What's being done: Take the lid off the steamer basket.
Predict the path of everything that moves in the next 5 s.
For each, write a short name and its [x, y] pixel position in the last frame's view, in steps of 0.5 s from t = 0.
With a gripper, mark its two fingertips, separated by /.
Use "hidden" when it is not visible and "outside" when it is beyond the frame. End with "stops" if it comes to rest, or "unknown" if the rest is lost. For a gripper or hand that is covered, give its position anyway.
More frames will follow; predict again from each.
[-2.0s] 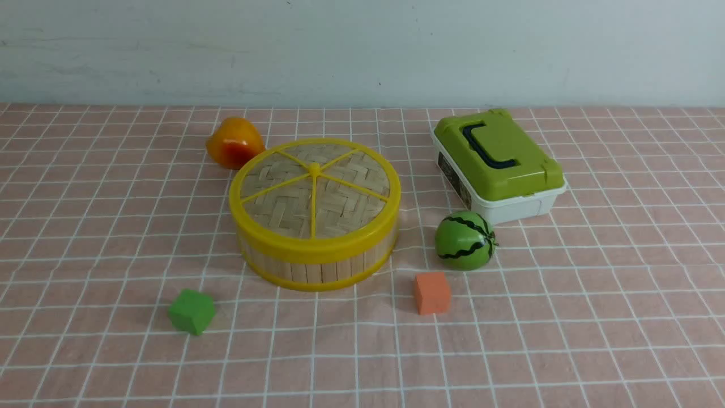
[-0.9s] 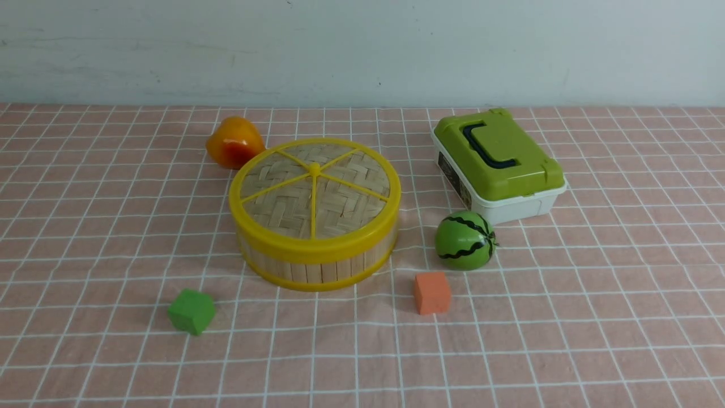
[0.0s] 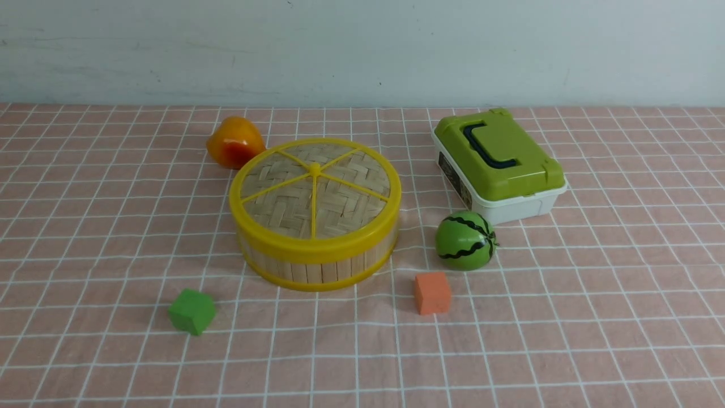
robot's left gripper: outside outside outside [31, 285]/[31, 285] [183, 318]/[183, 318] [244, 201]/[248, 201] [299, 156]/[331, 159] [310, 175]/[330, 177] [312, 174]/[321, 175] [302, 169]/[327, 171] [311, 167]/[320, 167]

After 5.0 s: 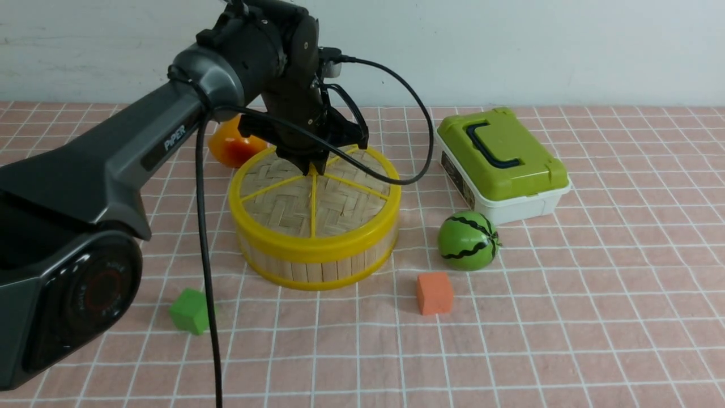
yellow-rimmed woven steamer lid: [315, 195] [194, 59] [112, 156] [160, 214] [168, 214] [168, 220] stops
bamboo steamer basket: [316, 218] [316, 218] [317, 218] [324, 218] [331, 219] stops
tan toy bun: hidden [331, 190] [332, 190] [339, 191] [347, 192] stops
robot's left gripper: [311, 167]/[320, 167] [207, 5]/[219, 8] [113, 135]/[124, 135] [161, 184]/[170, 184] [159, 182]/[179, 182] [116, 92]/[121, 92] [12, 108]/[12, 108] outside outside outside outside

